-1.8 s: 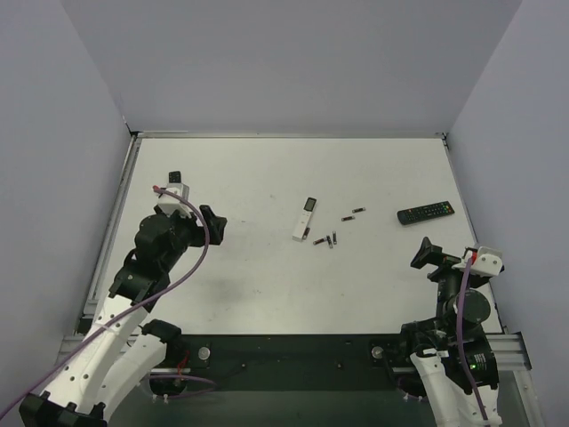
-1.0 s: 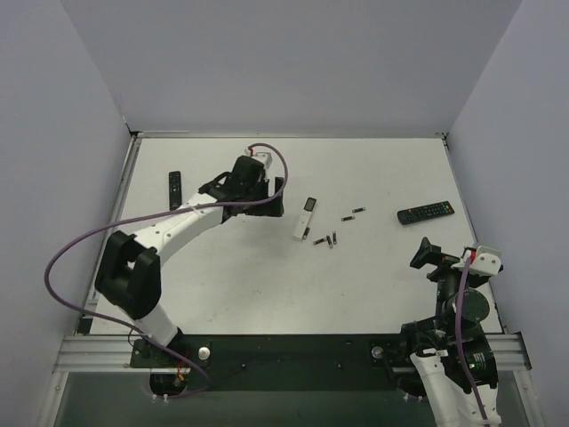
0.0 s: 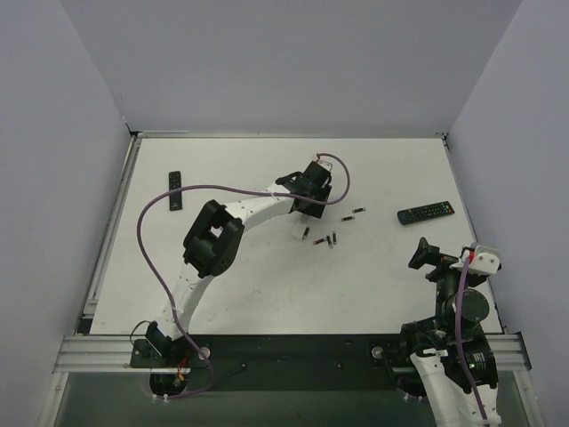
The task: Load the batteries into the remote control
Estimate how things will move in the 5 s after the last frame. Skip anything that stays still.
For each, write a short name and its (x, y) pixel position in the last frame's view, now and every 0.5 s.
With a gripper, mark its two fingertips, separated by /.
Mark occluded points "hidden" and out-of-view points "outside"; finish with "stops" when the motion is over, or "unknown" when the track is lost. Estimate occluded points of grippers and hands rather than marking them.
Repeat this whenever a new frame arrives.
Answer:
white remote control: (304, 219) (301, 218) (262, 213) (275, 217) (276, 233) (271, 235) (271, 239) (269, 241) (267, 243) (264, 246) (262, 246)
white battery cover: hidden hidden hidden (279, 219) (280, 234) (275, 236) (275, 240) (273, 242) (271, 244) (268, 247) (266, 246)
robot's left gripper: (300, 205)/(317, 212) (299, 207)/(308, 210) (261, 202)/(271, 203) (280, 201)/(287, 202) (280, 215)/(283, 218) (274, 216)/(275, 220) (265, 216)/(266, 225) (267, 227)/(269, 238) (268, 233)/(269, 240) (265, 234)/(266, 240) (261, 234)/(261, 240)
robot's right gripper: (423, 237)/(461, 246) (423, 237)/(460, 246) (413, 232)/(451, 236) (358, 224)/(382, 223) (295, 248)/(304, 240) (267, 255)/(270, 246) (268, 256)/(269, 253) (268, 259)/(269, 255) (266, 262)/(267, 258) (265, 264)/(267, 255) (264, 256)/(265, 252)

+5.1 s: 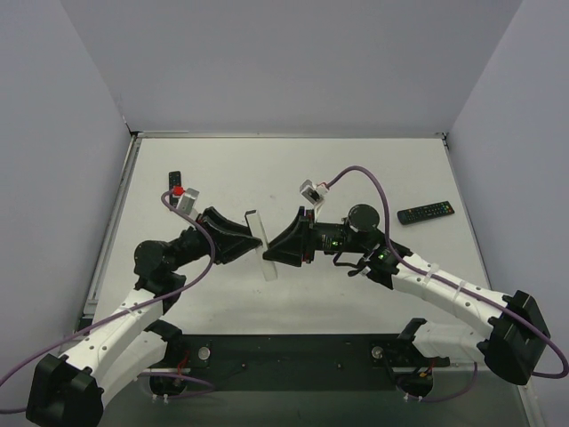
white remote control: (261, 246) (262, 243) (262, 242) (262, 242) (261, 241) (230, 200) (238, 211) (245, 232) (249, 244) (255, 246) (263, 246)
white battery cover: (265, 246) (266, 243) (266, 242) (266, 242) (266, 241) (277, 275) (316, 257) hidden (375, 265) stops
robot's left gripper: (261, 232)/(260, 238) (260, 229)/(260, 235) (258, 229)/(259, 234) (258, 229)/(258, 234) (257, 227)/(257, 231) (224, 189)/(226, 191) (235, 200)/(240, 204) (245, 225)/(250, 229) (247, 233)/(252, 237) (252, 234)/(256, 238) (264, 236)/(266, 242)
robot's right gripper: (264, 255)/(265, 251) (266, 253)/(267, 248) (267, 253)/(268, 249) (267, 253)/(268, 249) (268, 252)/(269, 247) (279, 285)/(280, 281) (312, 265)/(315, 263) (369, 265)/(375, 266) (371, 268)/(378, 270) (347, 256)/(370, 259) (295, 260)/(307, 246)

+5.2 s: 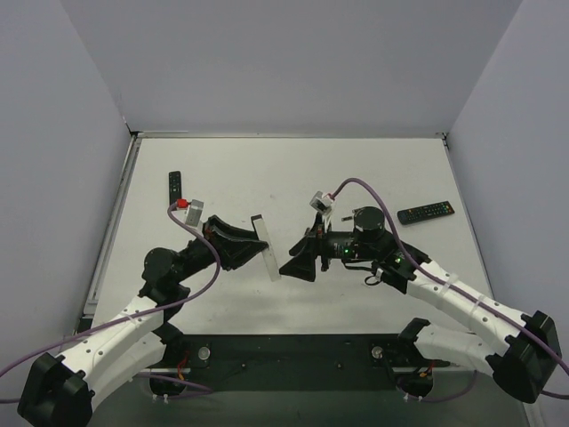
white remote control: (266, 247) (265, 246) (268, 245) (269, 239) (267, 238) (266, 238) (257, 239) (239, 243) (245, 254) stops
robot's left gripper: (265, 236)/(267, 242) (264, 234)/(265, 241) (253, 224)/(261, 238) (247, 225)/(264, 228) (259, 226)/(275, 228) (265, 226)/(275, 227) (257, 225)/(263, 225) (238, 235)/(243, 235) (243, 244)/(247, 244) stops
robot's right gripper: (281, 270)/(288, 254) (270, 273)/(271, 266) (275, 271)/(276, 267) (277, 260)/(282, 255) (277, 259)/(282, 254) (277, 258)/(282, 253) (271, 262)/(292, 244) (301, 233)/(331, 228) (301, 231)/(317, 231) (302, 233)/(311, 234) (303, 236)/(309, 237)

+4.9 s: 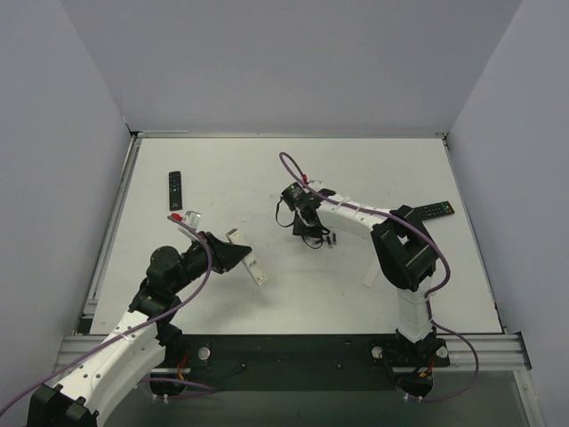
white remote control: (247, 256) (248, 257) (251, 258) (254, 260) (254, 262) stops
robot's left gripper: (246, 246)/(250, 247) (246, 247)/(251, 247) (250, 250)/(254, 250) (254, 249)/(257, 249) (254, 253)/(256, 251) (254, 254)/(256, 252) stops
robot's right gripper: (303, 235)/(309, 236) (305, 237)/(305, 237) (299, 236)/(299, 236) (285, 259)/(285, 259) (271, 278)/(271, 278) (268, 281)/(269, 281) (270, 282)/(271, 282) (269, 281)/(269, 281) (269, 280)/(269, 279) (269, 280)/(271, 278) (265, 282)/(275, 275)

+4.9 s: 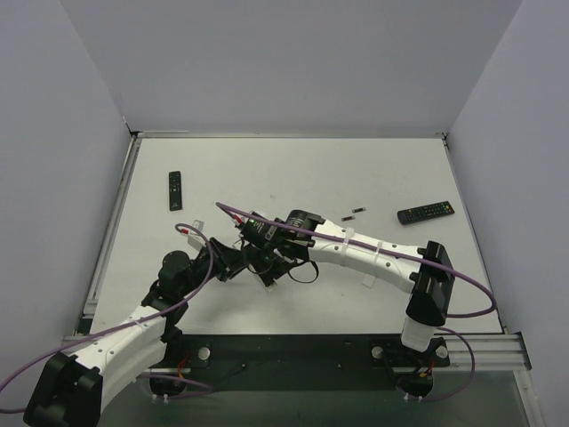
robot's left gripper: (254, 258)/(256, 255) (257, 261)/(259, 257) (263, 258)/(265, 255) (266, 259)/(268, 256) (267, 261)/(269, 259) (268, 261)/(269, 259) (268, 261)/(269, 259) (268, 260)/(269, 257) (267, 257)/(268, 255) (263, 254)/(265, 252) (262, 253)/(265, 252)
robot's right gripper: (266, 282)/(274, 276) (271, 276)/(289, 259) (282, 286)/(290, 263) (278, 294)/(278, 282) (275, 296)/(274, 287) (273, 295)/(272, 287) (273, 294)/(271, 287) (272, 291)/(271, 286) (273, 287)/(273, 284) (274, 282)/(274, 280) (269, 272)/(269, 271)

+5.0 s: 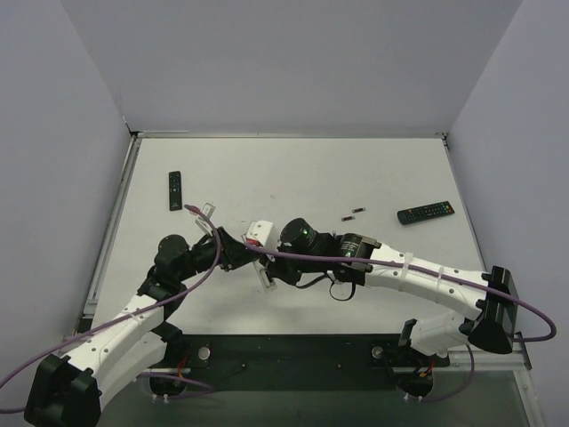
white remote control: (258, 262) (257, 264) (254, 269) (253, 270) (254, 273) (254, 273) (254, 274) (255, 273) (257, 271) (258, 266) (257, 262)
small black battery: (269, 277) (266, 278) (262, 283) (262, 285) (263, 286) (263, 287) (263, 288) (264, 287) (267, 284) (269, 280) hidden
robot's left gripper: (262, 252)/(264, 252) (258, 255)/(262, 255) (253, 260)/(258, 260) (253, 261)/(258, 261) (254, 263)/(259, 264) (254, 264)/(259, 264) (254, 264)/(259, 265) (254, 264)/(259, 265) (257, 263)/(261, 262) (258, 257)/(260, 255) (257, 253)/(259, 250)
robot's right gripper: (269, 272)/(269, 271) (286, 249)/(292, 244) (311, 236)/(336, 236) (311, 237)/(324, 241) (317, 239)/(324, 243) (320, 239)/(325, 242) (320, 240)/(323, 242) (320, 242)/(320, 242) (292, 242)/(293, 242) (268, 260)/(268, 260) (262, 265)/(262, 265)

